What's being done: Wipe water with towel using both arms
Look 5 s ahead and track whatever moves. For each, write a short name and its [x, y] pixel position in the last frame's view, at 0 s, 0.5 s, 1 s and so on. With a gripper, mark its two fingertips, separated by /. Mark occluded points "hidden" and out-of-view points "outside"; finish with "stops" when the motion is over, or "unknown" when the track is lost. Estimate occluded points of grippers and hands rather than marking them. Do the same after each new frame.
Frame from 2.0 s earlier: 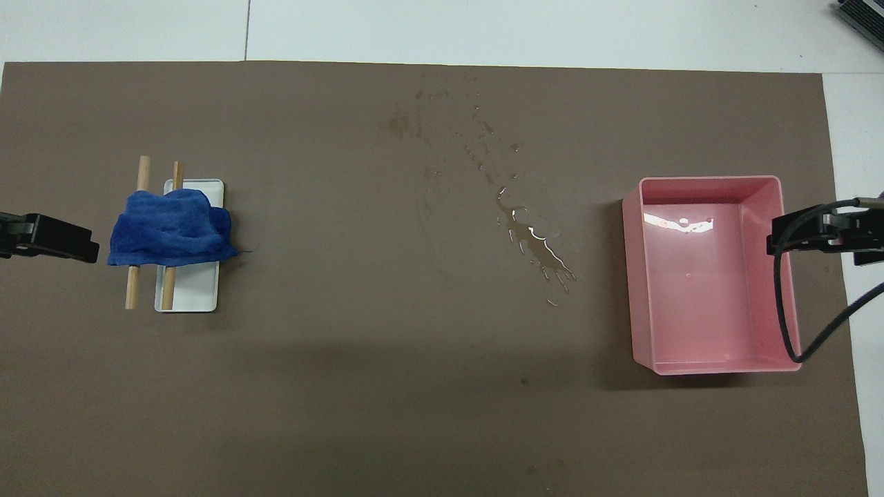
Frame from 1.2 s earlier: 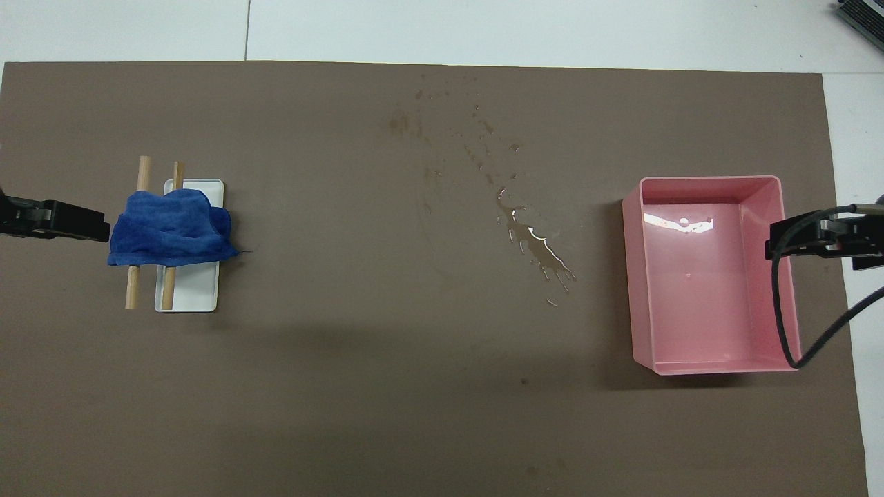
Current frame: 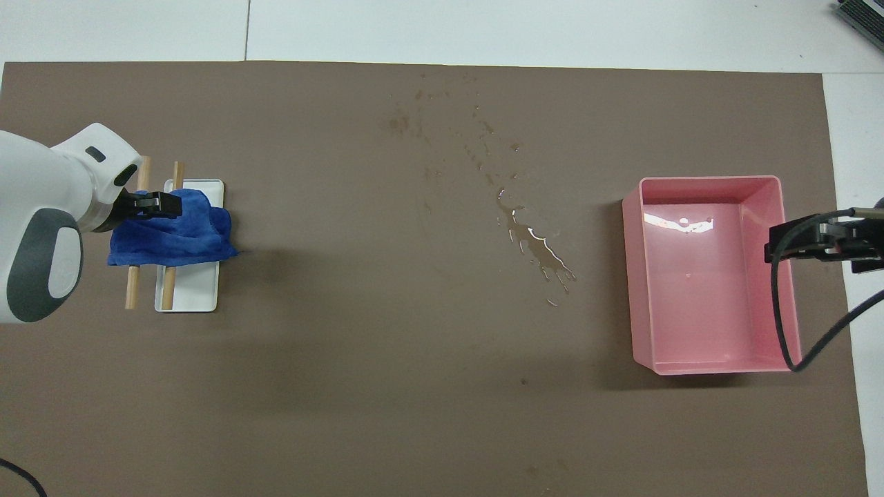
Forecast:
blue towel: [171, 228] [171, 228] [171, 227] [164, 230] [175, 241] [236, 235] [298, 213] [345, 197] [365, 192] [383, 199] [418, 199]
robot's left gripper: [170, 212]/[110, 217] [171, 222]/[117, 228] [141, 222]/[126, 224] [133, 226]/[123, 227] [143, 228]/[135, 232] [195, 212]/[192, 221] [255, 192]/[255, 203] [311, 175]/[312, 187] [327, 174]/[328, 186] [346, 182]/[347, 194] [387, 176]/[389, 188]
robot's right gripper: [853, 263]/[770, 254] [853, 263]/[770, 254] [853, 262]/[771, 253] [856, 260]/[773, 250] [857, 259]/[775, 250] [856, 254]/[773, 245] [855, 254]/[773, 244] [853, 253]/[771, 244] [836, 262]/[758, 237] [684, 281]/[646, 206] [534, 250]/[540, 166]

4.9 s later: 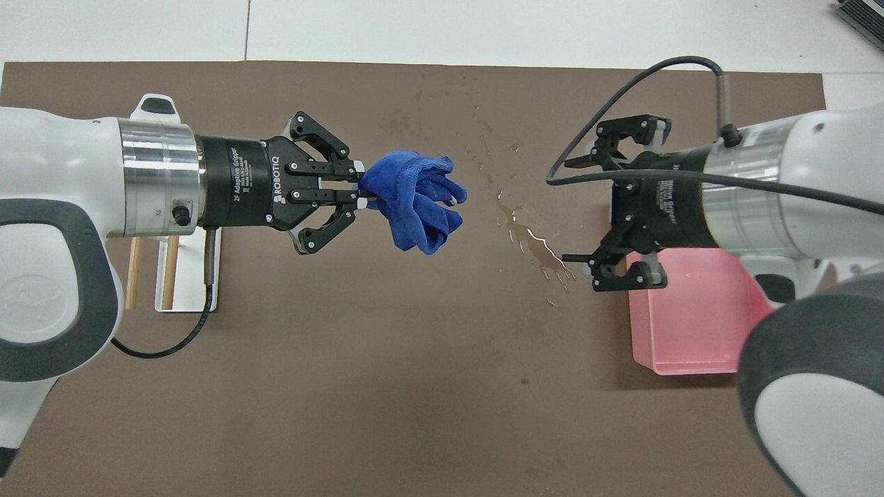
blue towel: [410, 199] [444, 200] [439, 209] [433, 206] [432, 200] [454, 186] [488, 175] [482, 149] [483, 144] [499, 159] [511, 180]
robot's left gripper: [377, 180]/[378, 192] [415, 178]/[416, 191] [424, 194]/[425, 207] [423, 211]/[424, 224] [415, 205]/[416, 218] [409, 189]/[412, 236] [333, 159]/[329, 241] [259, 152]/[228, 215] [208, 191]/[149, 221] [164, 237]/[90, 240] [138, 237]/[63, 241]
robot's right gripper: [569, 254]/[569, 169] [471, 249]/[483, 168] [442, 269]/[451, 188] [424, 246]/[430, 170] [422, 225]/[423, 192] [456, 207]/[456, 182] [493, 205]/[489, 184] [468, 148]/[464, 132] [468, 155]/[460, 142] [495, 184]/[486, 174] [506, 209]/[498, 199]

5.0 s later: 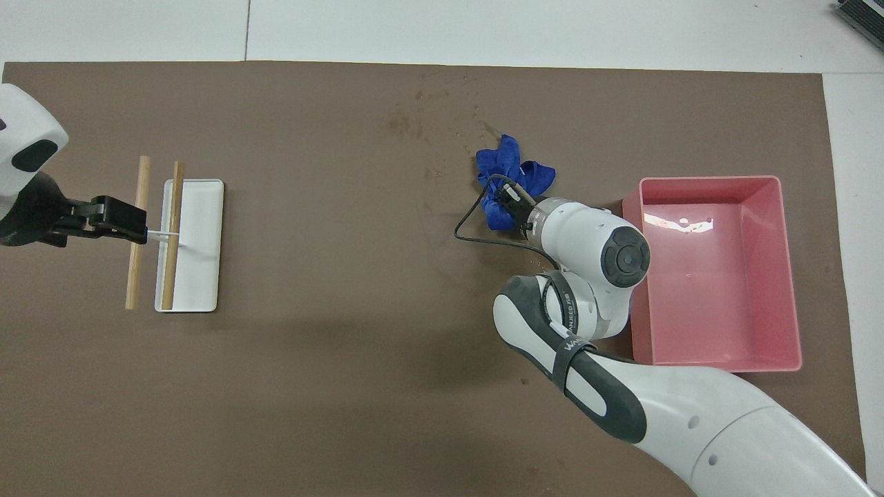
blue towel: [511, 181] [521, 208] [523, 242] [533, 256] [561, 273] [579, 307] [589, 336] [647, 313] [699, 300] [702, 308] [686, 321]
robot's right gripper: [506, 210]/[499, 199] [512, 238]/[505, 226] [520, 275]/[512, 263] [533, 289]/[525, 277] [566, 306]/[557, 294] [585, 341]/[575, 329] [593, 363]/[582, 349] [651, 336]/[639, 321] [734, 303]/[721, 290] [717, 336]/[704, 325] [737, 340]/[696, 304]

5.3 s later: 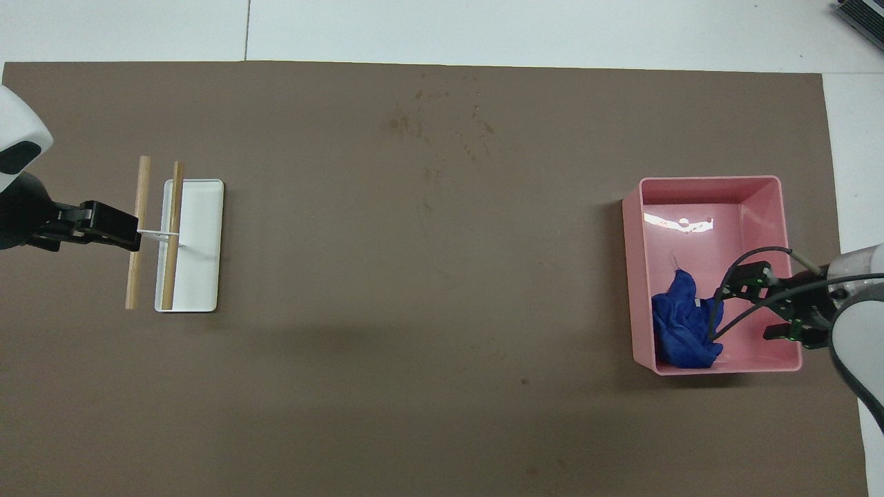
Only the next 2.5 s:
robot's right gripper: [766, 331]/[718, 296] [831, 286]/[763, 270] [808, 228]/[729, 221] [852, 233]/[768, 220] [860, 254]/[774, 240] [861, 263]/[778, 248]

